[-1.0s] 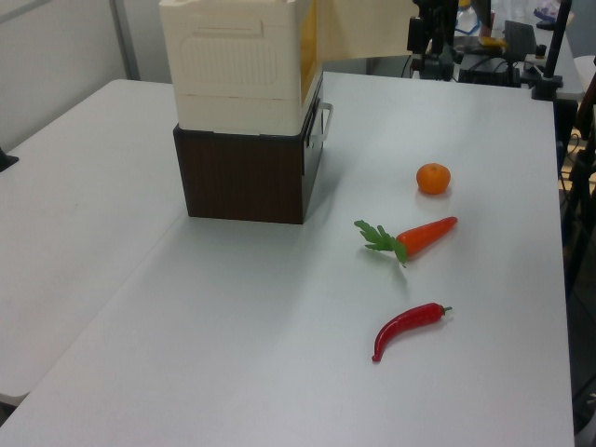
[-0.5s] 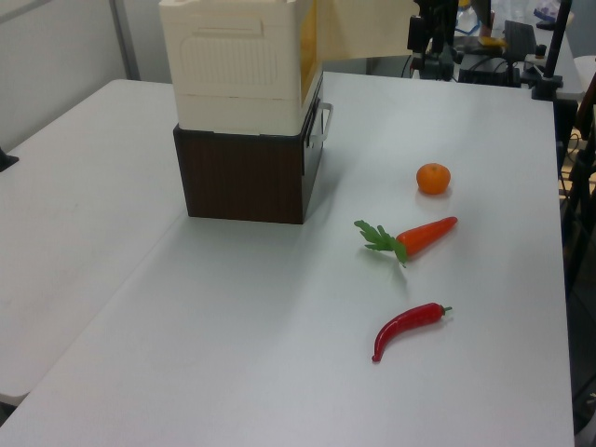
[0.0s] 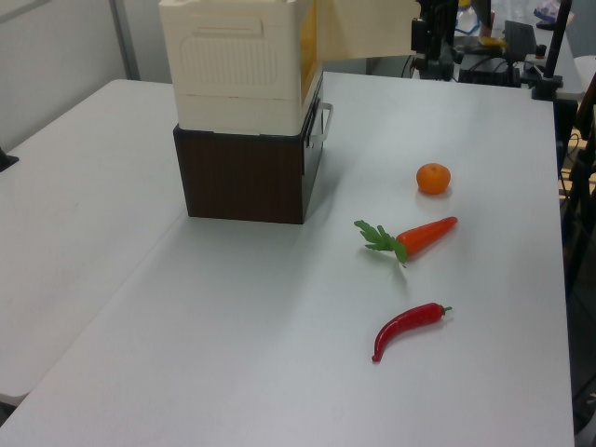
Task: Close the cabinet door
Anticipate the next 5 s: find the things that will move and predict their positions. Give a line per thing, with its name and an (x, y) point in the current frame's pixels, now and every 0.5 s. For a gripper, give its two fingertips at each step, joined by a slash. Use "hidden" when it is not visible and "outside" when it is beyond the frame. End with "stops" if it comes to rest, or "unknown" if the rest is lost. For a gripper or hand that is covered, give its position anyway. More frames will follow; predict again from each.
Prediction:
cream cabinet door: (377, 20) (377, 20) (377, 20) (377, 20) (377, 20) (377, 24) (366, 35) (341, 44) (321, 47) (314, 47) (312, 47)
gripper: (433, 57)/(421, 70) (447, 56)/(447, 56) (484, 15)/(484, 15) outside outside outside (419, 8)/(420, 8) (373, 36)/(374, 36) (316, 49)/(316, 49) (307, 46)/(307, 46) (340, 71)/(340, 71)

